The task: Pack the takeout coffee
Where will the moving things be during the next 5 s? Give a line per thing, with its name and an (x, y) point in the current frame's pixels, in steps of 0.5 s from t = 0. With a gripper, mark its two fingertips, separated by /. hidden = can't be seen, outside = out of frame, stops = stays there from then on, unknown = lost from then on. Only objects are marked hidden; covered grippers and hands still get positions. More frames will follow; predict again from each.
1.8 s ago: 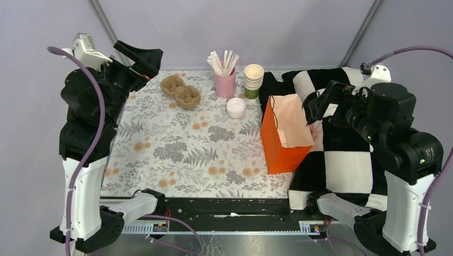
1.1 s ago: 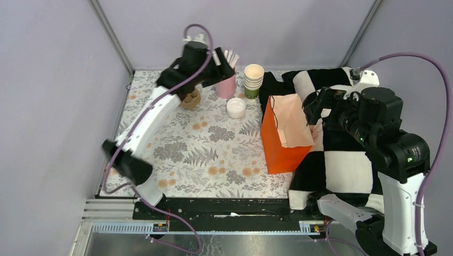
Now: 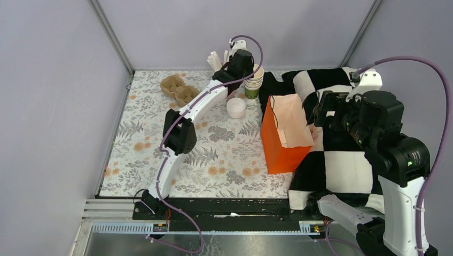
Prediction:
green paper cup: (253, 76) (254, 76) (254, 76) (254, 76) (254, 76) (255, 75) (254, 67) (246, 57) (219, 89) (201, 138) (199, 150)
robot's left gripper: (242, 70)/(250, 69) (243, 69)/(248, 69) (243, 70)/(247, 70) (244, 69)/(247, 69) (245, 71)/(247, 70) (246, 69)/(246, 69) (241, 63)/(241, 63) (240, 41)/(240, 41) (202, 80)/(202, 80) (188, 142)/(188, 142) (188, 144)/(188, 144)
robot's right gripper: (315, 108)/(343, 108) (316, 108)/(345, 108) (316, 107)/(345, 107) (317, 107)/(345, 107) (317, 107)/(346, 107) (318, 108)/(347, 108) (318, 108)/(347, 108) (318, 106)/(347, 107) (306, 108)/(332, 107) (291, 115)/(313, 114) (282, 116)/(301, 115)

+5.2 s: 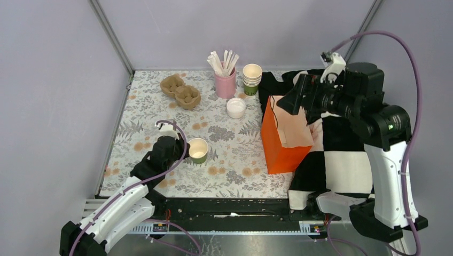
robot's left gripper: (187, 144)/(189, 144) (176, 141)/(189, 139) (162, 123)/(180, 119) (169, 120)/(187, 120) (171, 120)/(190, 120) (167, 119)/(186, 118) (168, 117)/(189, 116) (190, 112)/(207, 108) (221, 106)/(233, 105) (224, 104)/(229, 104) (226, 104)/(227, 104)
robot's right gripper: (278, 102)/(297, 101) (225, 98)/(245, 92) (224, 114)/(233, 108) (229, 109)/(237, 105) (225, 115)/(238, 108) (219, 123)/(229, 118) (222, 119)/(233, 112) (240, 97)/(262, 90) (255, 108)/(279, 98) (266, 106)/(291, 96) (268, 104)/(292, 93)

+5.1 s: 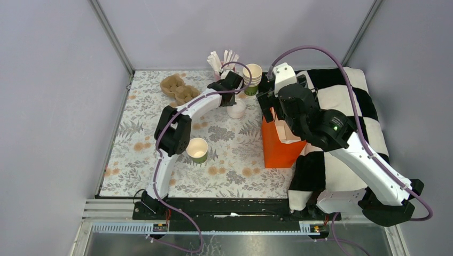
white cup lid: (236, 105) (237, 105) (238, 102) (226, 90) (203, 79) (197, 75) (195, 67) (192, 67) (194, 70) (196, 72) (196, 73)
robot's left gripper: (226, 103)/(227, 103) (227, 102)/(228, 102) (229, 99)/(229, 99) (221, 89)/(221, 89) (181, 84)/(181, 84) (190, 81)/(190, 81) (190, 75)/(190, 75) stops
robot's right gripper: (268, 103)/(293, 93) (268, 103)/(293, 93) (268, 104)/(293, 93) (264, 105)/(289, 96) (229, 102)/(250, 95) (207, 93)/(218, 93) (198, 72)/(203, 77) (195, 68)/(197, 74) (196, 65)/(197, 72) (195, 65)/(199, 73) (196, 62)/(198, 69)

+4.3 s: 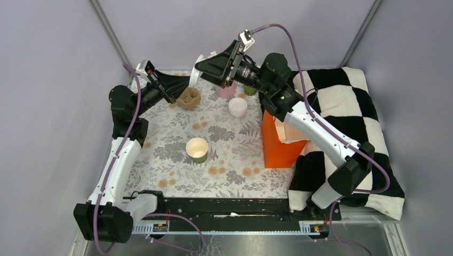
white cup lid: (196, 71) (196, 72) (196, 74) (195, 74) (193, 74) (196, 76) (201, 77) (209, 89) (213, 101) (213, 105) (211, 105)
robot's left gripper: (192, 76)/(192, 76) (192, 76)/(192, 76) (192, 76)/(192, 76) (192, 77)/(192, 77) (192, 77)/(192, 77) (192, 78)/(192, 78) (194, 87)/(192, 81) (181, 91)/(184, 78) (210, 102)/(213, 97) (212, 100)/(212, 100) (210, 100)/(210, 100)
robot's right gripper: (195, 65)/(199, 73) (196, 63)/(199, 71) (195, 65)/(199, 72) (195, 64)/(199, 71) (195, 64)/(199, 71) (195, 65)/(199, 71) (199, 61)/(204, 72) (207, 77)/(214, 90) (209, 89)/(217, 101) (208, 90)/(218, 103) (210, 94)/(219, 107)

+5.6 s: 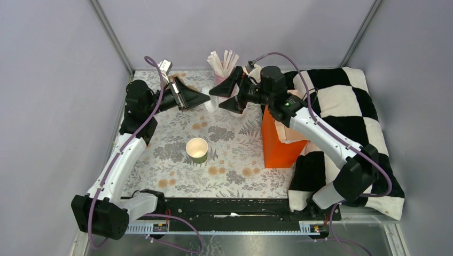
green paper cup: (197, 150) (197, 150) (197, 150) (197, 150) (197, 150) (197, 150) (202, 149) (214, 148) (222, 147) stops
white cup lid: (210, 100) (211, 101) (212, 103) (212, 104) (215, 108) (222, 114) (226, 123) (227, 130) (226, 138) (220, 147) (216, 151)
robot's left gripper: (210, 96)/(210, 96) (210, 97)/(210, 97) (211, 98)/(211, 98) (211, 98)/(211, 98) (207, 104)/(212, 99) (177, 130)/(191, 121) (185, 149)/(193, 146) (207, 152)/(210, 151) (207, 147)/(218, 144) (169, 137)/(185, 131) (168, 138)/(185, 132)
robot's right gripper: (210, 92)/(219, 104) (209, 92)/(217, 104) (207, 92)/(215, 104) (207, 93)/(216, 104) (208, 95)/(217, 105) (218, 108)/(232, 113) (216, 121)/(232, 120) (220, 125)/(236, 122) (225, 132)/(243, 128) (211, 143)/(228, 134) (214, 146)/(229, 135)

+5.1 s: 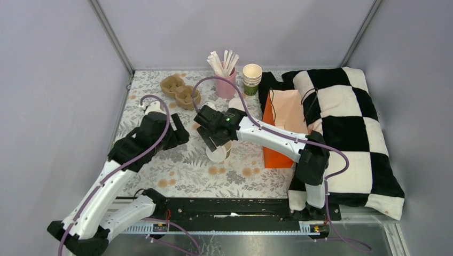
robot's left gripper: (171, 139)/(188, 134) (189, 147)/(201, 144) (200, 153)/(210, 147) (204, 151)/(210, 146) (203, 151)/(209, 147) (202, 150)/(208, 146) (202, 143)/(208, 139) (201, 141)/(209, 137) (207, 142)/(219, 141) (216, 136)/(225, 148) (227, 147)/(231, 156)
robot's right gripper: (215, 145)/(229, 135) (219, 141)/(233, 132) (222, 141)/(236, 132) (220, 140)/(234, 131) (213, 140)/(228, 131) (226, 138)/(239, 134) (228, 139)/(235, 137) (228, 141)/(232, 140) (231, 141)/(231, 141) (228, 137)/(228, 137) (226, 136)/(226, 136)

